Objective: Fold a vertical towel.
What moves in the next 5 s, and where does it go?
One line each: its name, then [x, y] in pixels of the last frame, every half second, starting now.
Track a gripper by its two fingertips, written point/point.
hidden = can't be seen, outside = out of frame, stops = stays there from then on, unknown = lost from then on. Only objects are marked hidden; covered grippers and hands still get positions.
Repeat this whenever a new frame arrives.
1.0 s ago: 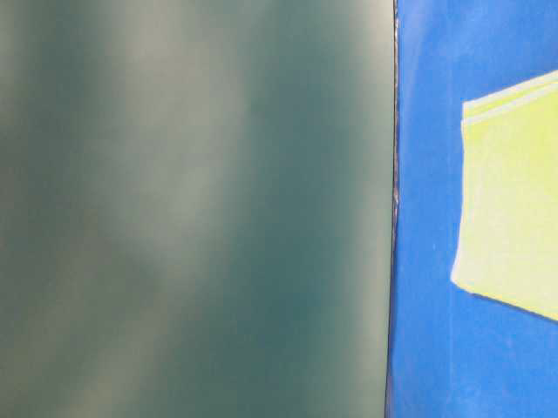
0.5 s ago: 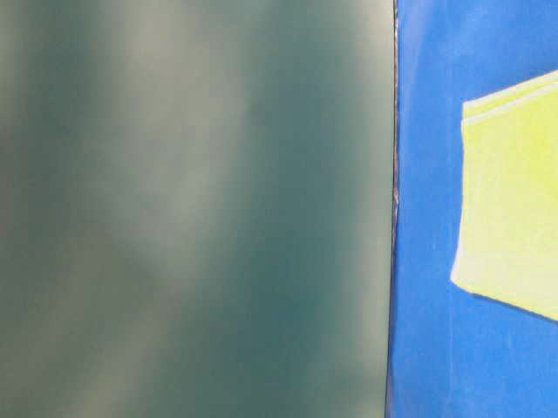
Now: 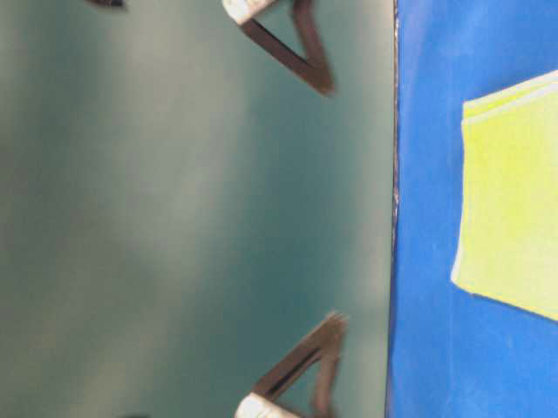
yellow towel: [513, 199] [513, 199] [513, 199] [513, 199] [495, 195] [485, 194] [475, 192] [511, 188] [537, 187] stops
left gripper: [344, 318]/[334, 313] [468, 260]/[457, 257] [473, 259]/[467, 257] [472, 260]/[467, 258] [425, 253]/[421, 251] [409, 258]/[403, 255] [393, 264]/[386, 260] [471, 289]/[464, 283] [556, 312]/[556, 303] [556, 331]/[556, 305] [556, 365]/[530, 332]
right gripper: [332, 91]/[327, 94] [469, 129]/[463, 132] [474, 132]/[470, 135] [473, 132]/[470, 135] [436, 130]/[432, 133] [410, 121]/[405, 124] [384, 112]/[379, 115] [455, 93]/[449, 98] [556, 82]/[553, 90] [556, 61]/[551, 89] [546, 41]/[515, 76]

